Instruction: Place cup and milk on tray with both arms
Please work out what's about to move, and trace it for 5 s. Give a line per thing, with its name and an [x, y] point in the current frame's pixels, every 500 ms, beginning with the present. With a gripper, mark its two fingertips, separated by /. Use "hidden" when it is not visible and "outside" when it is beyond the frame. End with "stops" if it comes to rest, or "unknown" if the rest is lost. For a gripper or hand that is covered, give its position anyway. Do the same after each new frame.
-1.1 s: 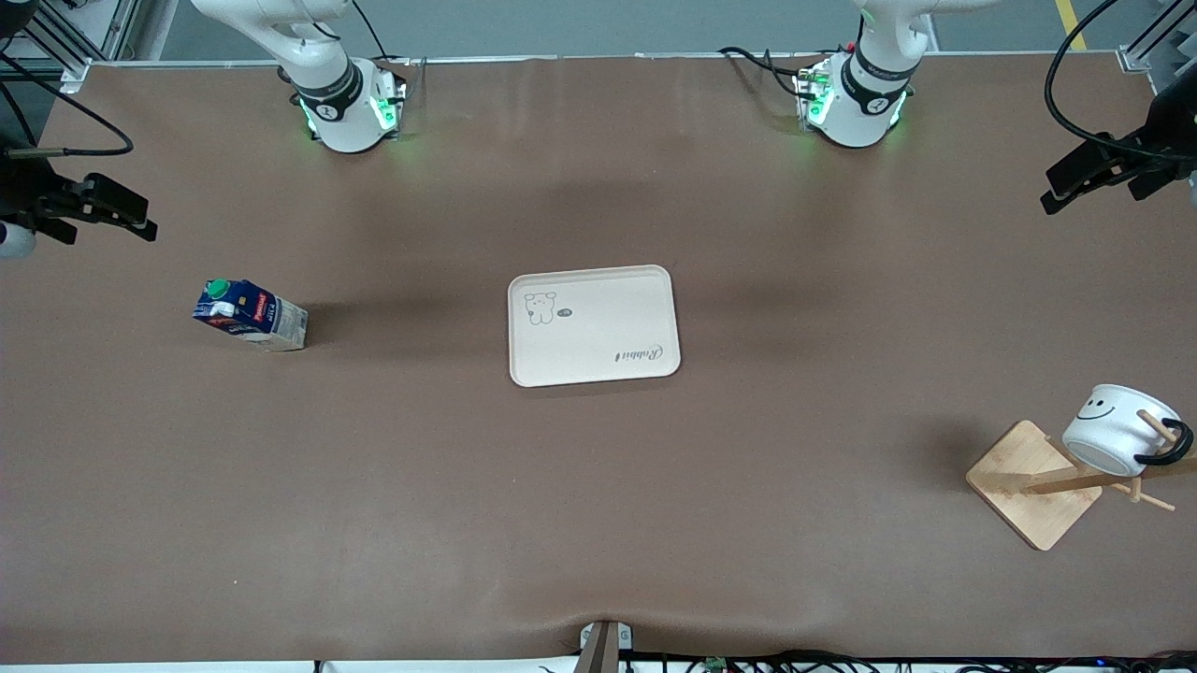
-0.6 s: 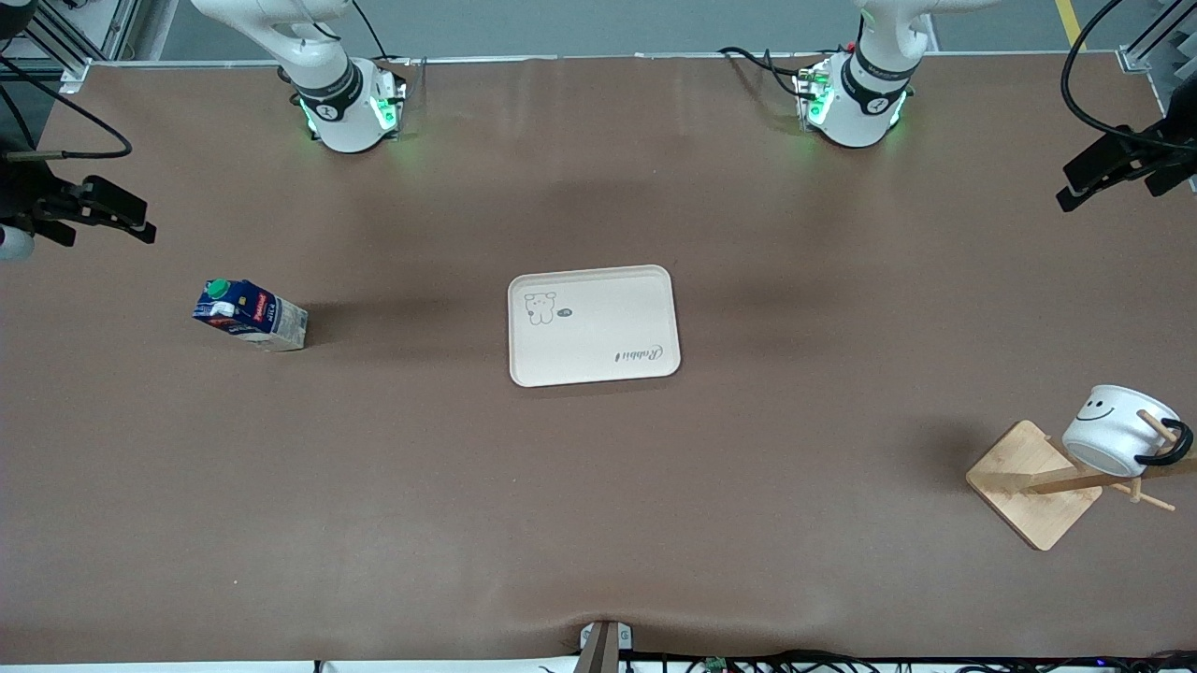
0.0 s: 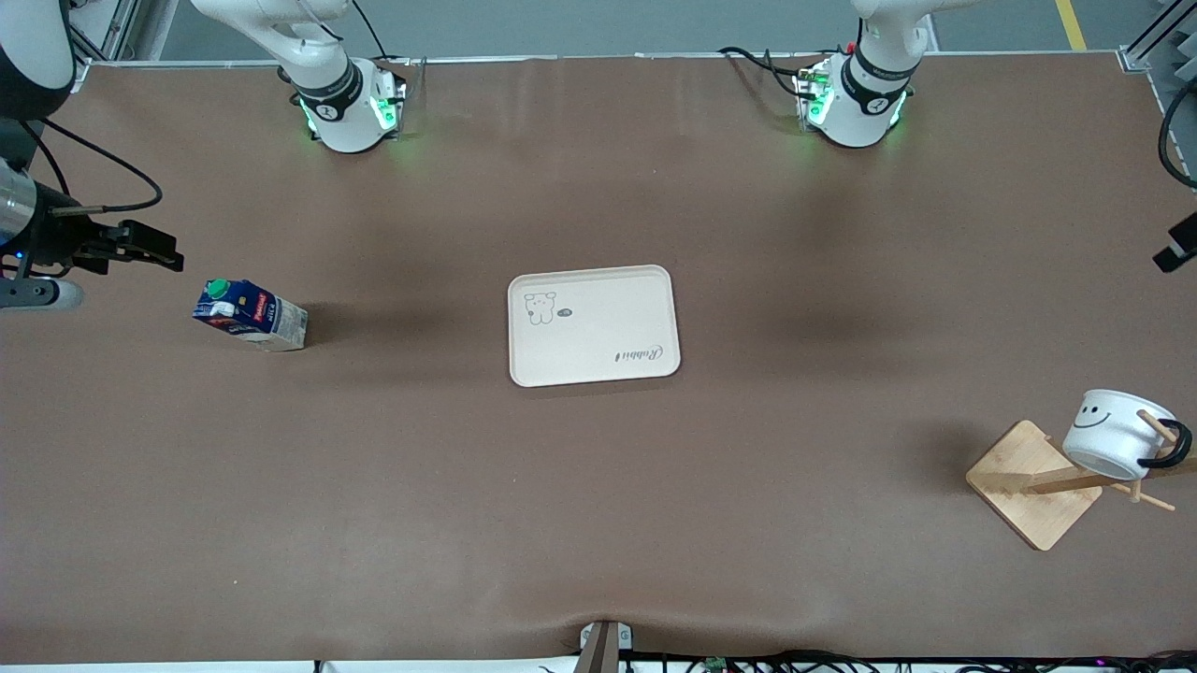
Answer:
blue milk carton: [252, 314] [252, 314] [252, 314] [252, 314] [252, 314] [252, 314] [252, 314] [252, 312] [258, 301] [303, 291] [382, 288]
white smiley cup: [1122, 434] [1122, 434] [1122, 436] [1122, 438] [1123, 443] [1094, 429] [983, 391] [831, 345] [695, 311] [645, 297] [647, 295]
robot's left gripper: [1162, 268]/outside [1136, 331]/[1195, 322] [1107, 380]/[1167, 372] [1074, 418]/[1116, 413] [1080, 421]/[1088, 421] [1060, 406]/[1066, 406] [966, 370]/[972, 370] [799, 322]/[805, 322] [664, 283]/[669, 282] [610, 281]/[615, 280] [614, 284]/[619, 282]
robot's right gripper: [109, 267]/[178, 264] [141, 286]/[204, 284] [174, 300]/[233, 298] [167, 298]/[225, 298] [144, 298]/[206, 299] [167, 306]/[222, 308] [193, 306]/[244, 308] [201, 308]/[234, 308] [198, 293]/[226, 292] [256, 288]/[287, 287] [345, 271]/[376, 272]

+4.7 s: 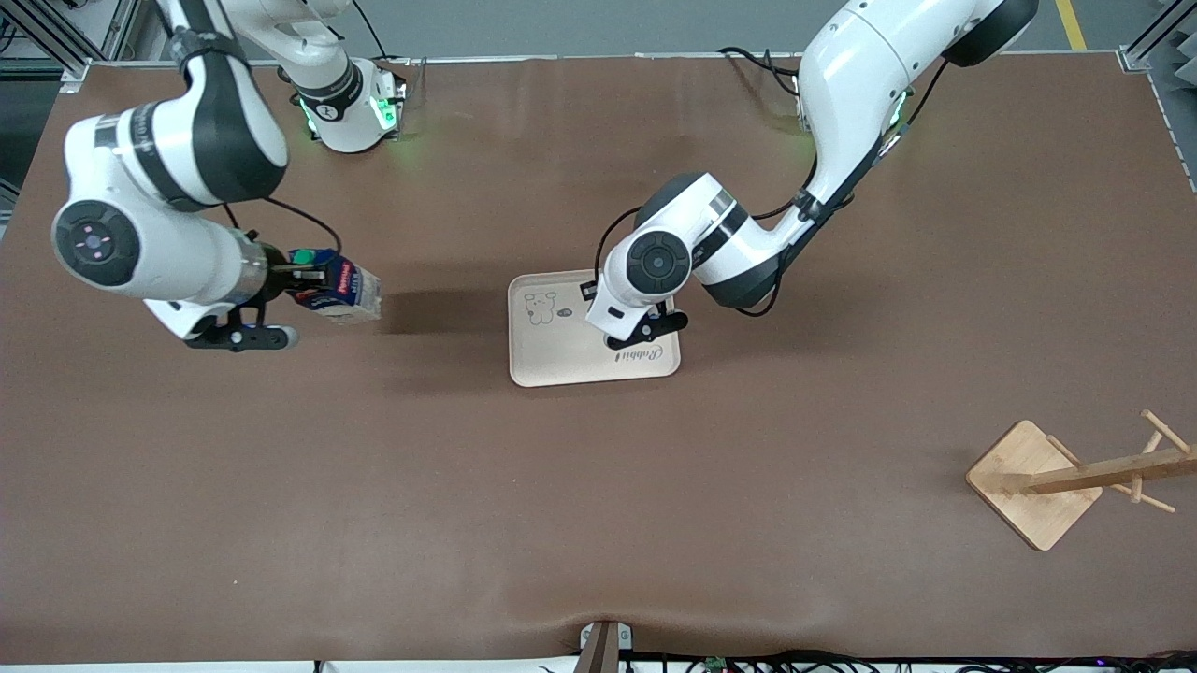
blue milk carton: [335, 286] [419, 290] [503, 293] [548, 300] [548, 309] stops
robot's left gripper: [611, 283]/[615, 281] [619, 286]/[623, 285] [610, 316]/[644, 302] [713, 362]/[767, 334] [847, 356]/[911, 327] [950, 300]/[1026, 278] [1035, 234]/[1118, 223] [1020, 207]/[1101, 197] [1018, 206]/[1101, 199] [1026, 207]/[1109, 199] [1032, 205]/[1116, 197]
robot's right gripper: [295, 281]/[326, 281] [384, 265]/[415, 268] [471, 270]/[500, 277] [527, 286]/[555, 292] [514, 298]/[550, 305] [487, 288]/[544, 300] [375, 268]/[439, 291] [248, 250]/[320, 267] [133, 232]/[212, 242] [67, 225]/[144, 221] [65, 216]/[141, 208]

